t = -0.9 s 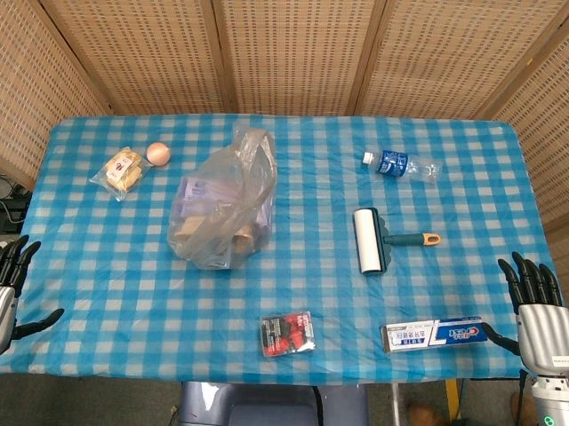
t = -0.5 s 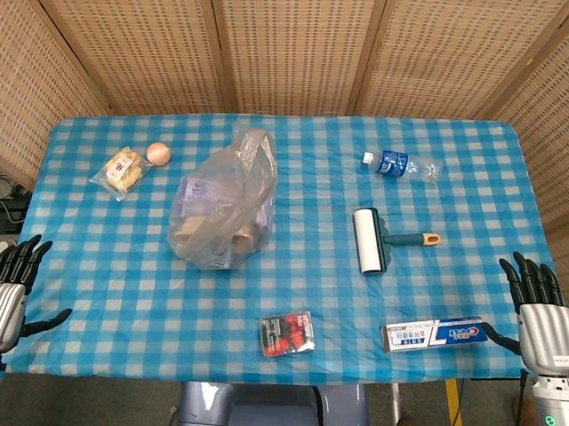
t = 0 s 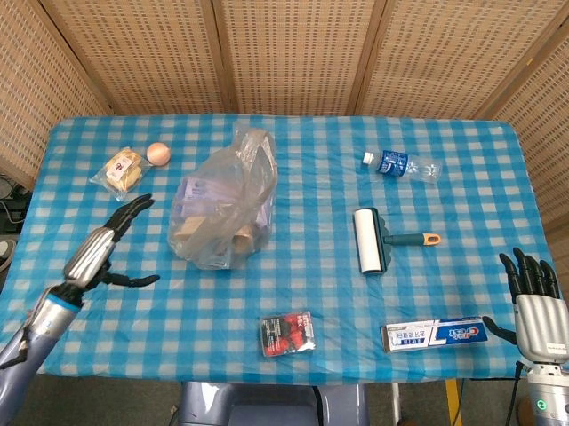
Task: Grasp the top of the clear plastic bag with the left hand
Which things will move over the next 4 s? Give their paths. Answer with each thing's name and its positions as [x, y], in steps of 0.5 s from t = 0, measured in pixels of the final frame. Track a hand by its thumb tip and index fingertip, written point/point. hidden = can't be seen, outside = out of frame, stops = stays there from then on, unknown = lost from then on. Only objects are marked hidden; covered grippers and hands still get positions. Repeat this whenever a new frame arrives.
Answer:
clear plastic bag with items inside: [225, 204] [225, 204] [229, 202] [229, 202] [229, 202] [235, 200] [239, 202] [237, 205] [230, 208]
left robot hand: [159, 277]/[154, 201] [240, 236]/[239, 161] [267, 213]/[262, 151] [261, 209]/[258, 153] [269, 207]/[260, 156] [298, 193]/[300, 145] [314, 197]/[317, 168] [314, 198]/[307, 179] [282, 193]/[278, 170]
right robot hand: [484, 318]/[501, 255] [494, 312]/[517, 249] [499, 311]/[523, 248] stops

